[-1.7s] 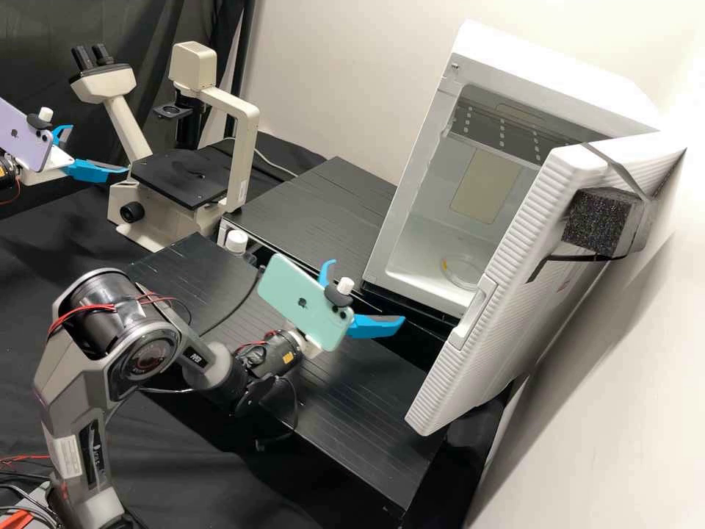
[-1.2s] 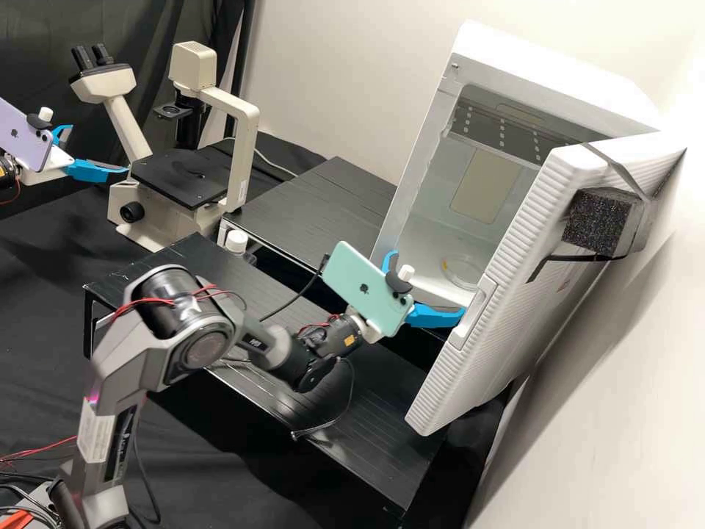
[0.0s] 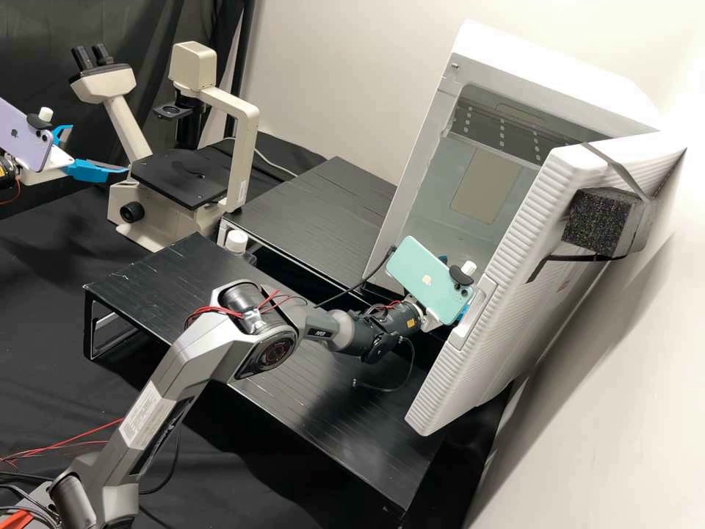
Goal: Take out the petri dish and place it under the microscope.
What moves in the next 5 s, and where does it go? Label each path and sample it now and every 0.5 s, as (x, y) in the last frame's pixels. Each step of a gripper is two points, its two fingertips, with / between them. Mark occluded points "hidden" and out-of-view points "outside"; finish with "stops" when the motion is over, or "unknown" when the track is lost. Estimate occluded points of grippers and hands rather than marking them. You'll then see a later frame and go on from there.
robot's right gripper: (502, 317)/(442, 259) (509, 306)/(444, 252) (499, 285)/(434, 236) (498, 293)/(434, 246) (499, 296)/(438, 249) (490, 293)/(427, 247) (511, 308)/(449, 259) (510, 306)/(448, 257) (502, 298)/(450, 258) stops

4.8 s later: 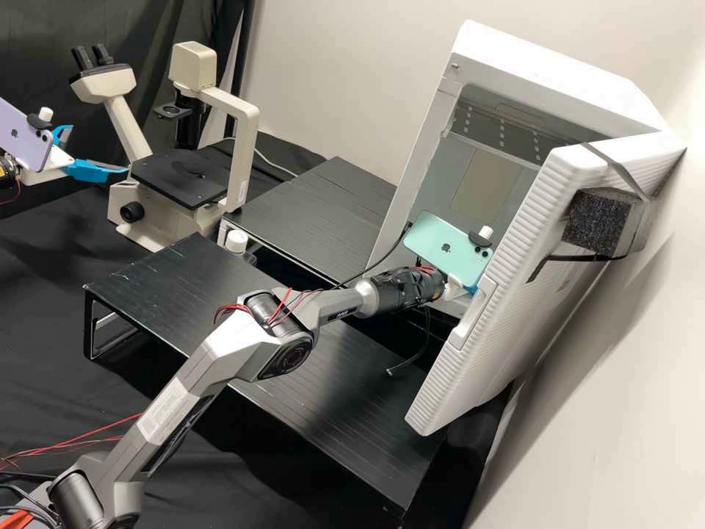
clear petri dish: hidden hidden hidden hidden (467, 270) (469, 272) hidden (445, 288) (382, 263) hidden hidden
robot's right gripper: (501, 298)/(448, 258) (500, 299)/(448, 259) (501, 304)/(451, 261) (492, 292)/(438, 251) (488, 291)/(434, 250) (502, 303)/(448, 260) (507, 317)/(452, 269) (487, 312)/(429, 264) (412, 283)/(343, 243) (311, 229)/(234, 205) (253, 217)/(176, 198)

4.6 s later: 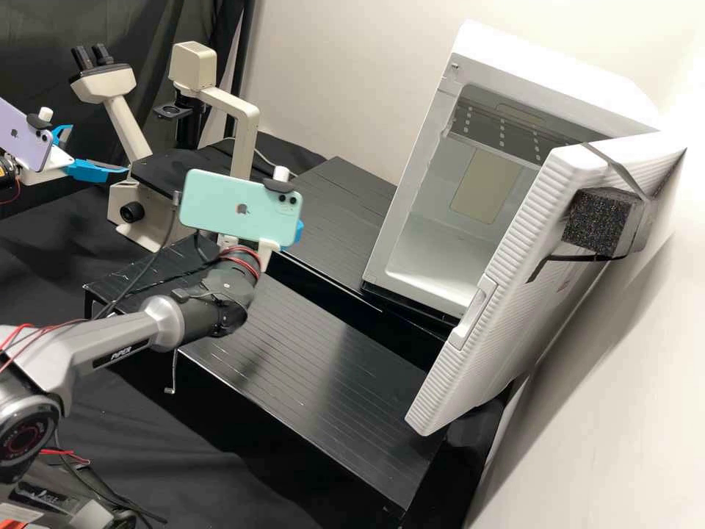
clear petri dish: hidden hidden hidden (201, 148) (196, 156) (191, 164) stops
robot's right gripper: (299, 222)/(221, 200) (250, 216)/(174, 197) (259, 161)/(188, 138) (241, 148)/(167, 129) (214, 172)/(144, 158) (221, 176)/(156, 160) (228, 180)/(168, 163) (231, 182)/(174, 168) (227, 184)/(170, 167) (225, 185)/(157, 164) (224, 185)/(155, 165)

